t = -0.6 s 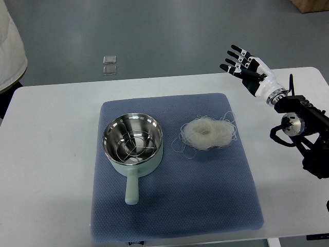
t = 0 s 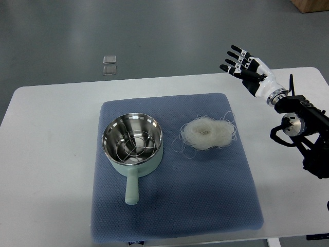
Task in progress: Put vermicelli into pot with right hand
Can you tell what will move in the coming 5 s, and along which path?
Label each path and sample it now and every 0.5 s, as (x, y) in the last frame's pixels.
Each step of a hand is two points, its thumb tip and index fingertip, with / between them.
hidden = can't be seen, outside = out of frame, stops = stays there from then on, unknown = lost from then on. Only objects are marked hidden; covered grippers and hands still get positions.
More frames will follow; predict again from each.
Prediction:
white vermicelli bundle: (208, 134) (208, 134) (208, 134) (208, 134) (208, 134) (208, 134) (209, 134) (210, 136) (201, 109) (160, 87) (137, 109)
right robot hand: (221, 66)/(232, 46) (221, 67)/(231, 46) (217, 73)/(223, 47) (213, 88)/(203, 55) (215, 108)/(188, 79) (216, 132)/(186, 110) (214, 142)/(188, 122) (213, 145)/(193, 127) (200, 115)/(188, 94) (159, 94)/(146, 69) (142, 111)/(121, 87)

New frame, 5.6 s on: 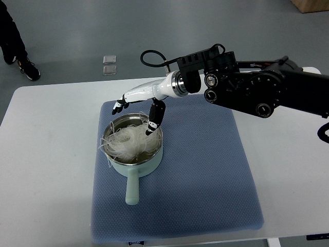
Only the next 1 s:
right robot hand: (147, 134)/(113, 113) (167, 95)/(151, 69) (187, 57)/(190, 26)

